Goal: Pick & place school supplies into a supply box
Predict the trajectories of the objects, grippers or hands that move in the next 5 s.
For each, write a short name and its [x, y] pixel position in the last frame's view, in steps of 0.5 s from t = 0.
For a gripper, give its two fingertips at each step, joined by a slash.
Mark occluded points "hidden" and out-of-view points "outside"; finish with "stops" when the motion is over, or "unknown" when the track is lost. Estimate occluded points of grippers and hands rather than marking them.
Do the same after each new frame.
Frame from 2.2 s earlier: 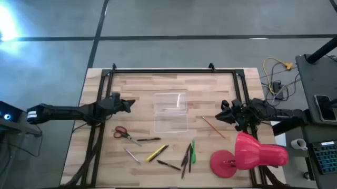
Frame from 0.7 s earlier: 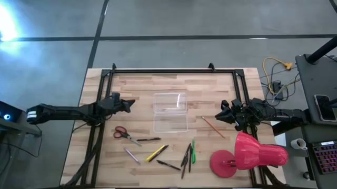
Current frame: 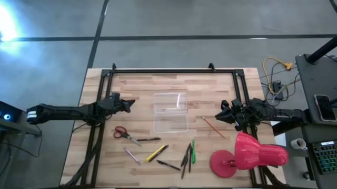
robot's right gripper: [216, 119]/[215, 117] [216, 119]/[215, 117] [216, 119]/[215, 117] [216, 119]/[215, 117] [216, 119]/[215, 117] [221, 114]/[219, 113] [221, 91]/[221, 90] [218, 92]/[218, 92] stops

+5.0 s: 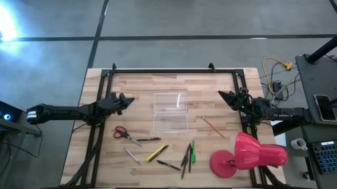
red-handled scissors: [126, 135] [126, 135] [126, 135] [126, 135] [126, 135] [126, 135] [126, 135] [126, 135] [126, 135] [131, 135] [135, 134]
robot's left gripper: [134, 100]/[134, 100] [134, 100]/[134, 100] [137, 98]/[137, 98] [135, 89]/[135, 89] [137, 106]/[137, 106] [127, 123]/[126, 127] [118, 126]/[116, 133] [121, 130]/[119, 136] [117, 129]/[117, 134] [123, 132]/[122, 137] [130, 136]/[130, 141]

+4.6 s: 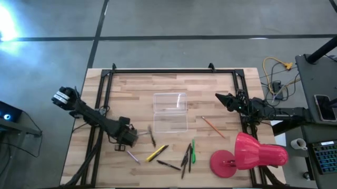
red-handled scissors: [132, 135] [136, 134] [136, 134] [137, 137] [134, 129] [145, 117] [158, 104] [163, 97] [161, 101] [159, 104] [159, 104]
robot's left gripper: [127, 134]/[127, 139] [130, 136]/[130, 140] [127, 138]/[128, 142] [127, 139]/[128, 141] [130, 134]/[131, 135] [149, 107]/[150, 109] [163, 105]/[164, 106] [156, 100]/[158, 101] [153, 106]/[155, 108] [156, 105]/[159, 107] [151, 105]/[154, 107]

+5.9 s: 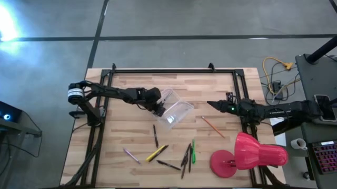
orange pencil: [214, 128] [214, 128] [214, 128] [214, 128] [214, 128] [213, 127] [205, 116] [189, 103] [167, 101] [161, 102] [162, 104]
robot's left gripper: [160, 108]/[162, 110] [158, 103]/[161, 106] [153, 98]/[155, 100] [151, 99]/[154, 101] [150, 100]/[152, 103] [153, 99]/[155, 101] [152, 99]/[155, 101] [150, 102]/[152, 104] [150, 106]/[153, 108] [145, 105]/[148, 108] [144, 104]/[147, 107]
robot's right gripper: [206, 102]/[206, 102] [199, 112]/[199, 112] [201, 118]/[204, 116] [203, 120]/[207, 115] [205, 121]/[208, 118] [207, 120]/[207, 120] [204, 107]/[204, 107] [186, 86]/[186, 86] [168, 85]/[168, 85] [169, 88]/[169, 88] [167, 89]/[169, 90]

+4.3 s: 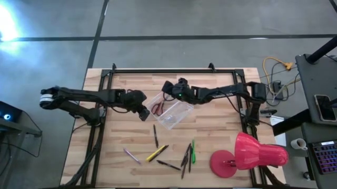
purple pen: [132, 156] [132, 156] [132, 156] [132, 156] [132, 156] [132, 156] [133, 159] [133, 160] [133, 159] [135, 152] [146, 118]
robot's left gripper: [147, 108]/[149, 111] [144, 104]/[147, 107] [145, 104]/[147, 107] [144, 105]/[147, 108] [135, 135]/[135, 139] [132, 146]/[130, 151] [134, 153]/[132, 158] [136, 157]/[134, 161] [133, 154]/[131, 159] [131, 150]/[131, 151] [148, 125]/[148, 125]
robot's right gripper: [166, 88]/[166, 88] [168, 90]/[168, 90] [164, 87]/[168, 88] [175, 111]/[177, 107] [193, 111]/[195, 108] [192, 113]/[194, 109] [192, 114]/[194, 110] [194, 115]/[196, 112] [195, 116]/[197, 112] [197, 118]/[199, 115] [201, 116]/[204, 114]

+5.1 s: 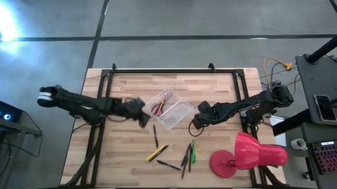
purple pen: [148, 110] [154, 108] [160, 107] [166, 106] [168, 108] stops
green pen: [193, 151] [193, 151] [193, 151] [193, 151] [193, 151] [192, 150] [184, 136] [170, 106] [163, 98] [164, 102] [165, 106]
black pen: [190, 160] [190, 160] [190, 160] [190, 160] [190, 160] [187, 164] [173, 182] [173, 185] stops
robot's left gripper: [150, 116]/[151, 116] [161, 102]/[161, 103] [161, 102]/[162, 103] [161, 101]/[164, 105] [152, 112]/[154, 117] [140, 118]/[141, 122] [138, 122]/[139, 125] [138, 125]/[139, 129] [136, 124]/[138, 128] [142, 137]/[142, 142] [155, 165]/[154, 171]
robot's right gripper: [201, 116]/[204, 114] [202, 124]/[205, 122] [205, 136]/[209, 132] [196, 141]/[202, 137] [191, 144]/[199, 143] [193, 147]/[195, 147] [184, 130]/[184, 130] [166, 89]/[166, 89] [161, 100]/[164, 102] [172, 128]/[175, 125] [194, 151]/[197, 147]

